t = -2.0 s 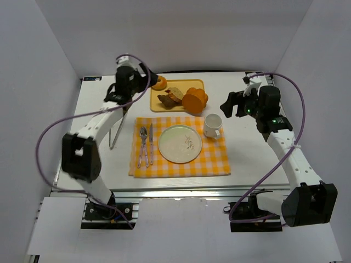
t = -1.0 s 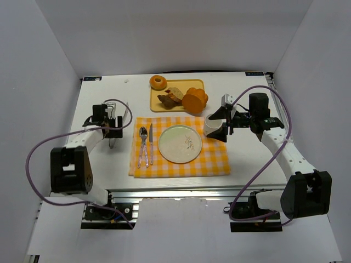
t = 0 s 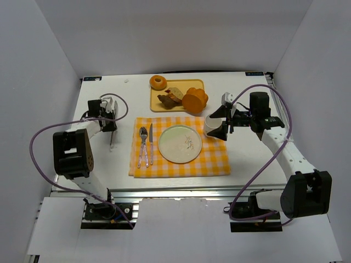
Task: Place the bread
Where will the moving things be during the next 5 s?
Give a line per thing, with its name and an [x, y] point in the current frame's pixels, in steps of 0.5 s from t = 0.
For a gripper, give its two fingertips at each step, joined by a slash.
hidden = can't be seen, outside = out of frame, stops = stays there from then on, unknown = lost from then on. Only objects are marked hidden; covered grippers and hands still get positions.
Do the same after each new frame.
metal tongs: [113, 125] [136, 103] [150, 102] [153, 106] [155, 108] [152, 106] [153, 119] [162, 138] [158, 127] [147, 109] [149, 105]
brown croissant: [167, 101] [167, 101] [167, 101] [168, 101] [168, 101] [169, 99] [172, 112] [184, 136] stops
bread slice: [174, 95] [174, 95] [174, 95] [174, 95] [175, 95] [174, 96] [172, 100] stops
robot's left gripper: [114, 128]/[116, 128] [134, 107]/[139, 104] [146, 105]/[152, 102] [149, 111]/[155, 107] [152, 113]/[158, 110] [154, 111]/[157, 109] [149, 111]/[152, 109] [158, 137]/[161, 136] [159, 141]/[166, 139] [153, 127]/[159, 125] [145, 104]/[151, 102]

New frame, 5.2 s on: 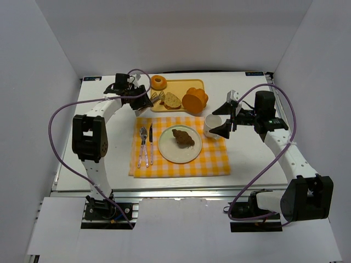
metal tongs: [150, 104] [151, 106] [152, 107] [151, 106] [148, 104] [148, 122] [152, 145] [156, 148] [156, 146] [155, 142] [148, 135]
bread slice: [171, 101] [171, 101] [172, 101] [171, 98] [171, 93] [176, 105] [182, 132] [185, 138] [185, 141] [184, 144] [183, 145]
robot's left gripper: [147, 108]/[153, 106] [148, 112]/[154, 110] [152, 111]/[155, 110] [153, 111]/[155, 111] [148, 98]/[150, 97] [148, 130]/[149, 129] [152, 151]/[154, 151] [156, 151]/[160, 152] [155, 150]/[159, 150] [154, 146]/[158, 147] [143, 126]/[143, 126]

